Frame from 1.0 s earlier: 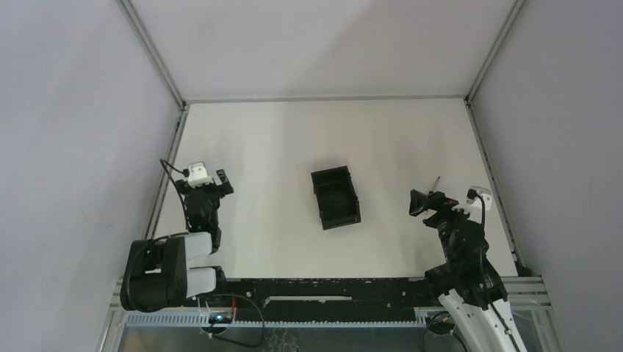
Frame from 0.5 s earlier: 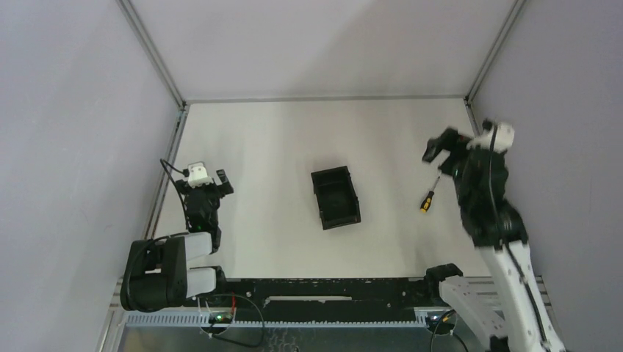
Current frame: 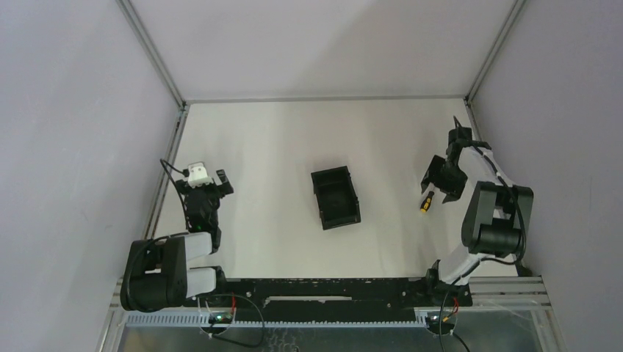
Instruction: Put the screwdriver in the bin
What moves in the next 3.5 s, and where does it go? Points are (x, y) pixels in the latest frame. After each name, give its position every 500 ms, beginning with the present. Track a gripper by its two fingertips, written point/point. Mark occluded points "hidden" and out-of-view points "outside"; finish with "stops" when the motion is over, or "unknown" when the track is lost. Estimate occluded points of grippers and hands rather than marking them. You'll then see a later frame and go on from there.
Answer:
yellow and black screwdriver: (430, 195) (432, 194) (438, 181) (422, 159) (345, 182) (337, 199) stops
right gripper: (422, 192)/(444, 202) (422, 197)/(437, 203) (432, 187)/(437, 189) (416, 166)/(422, 166) (346, 189)/(352, 186) (337, 203)/(342, 199) (329, 197)/(342, 190) (375, 185)/(394, 185)

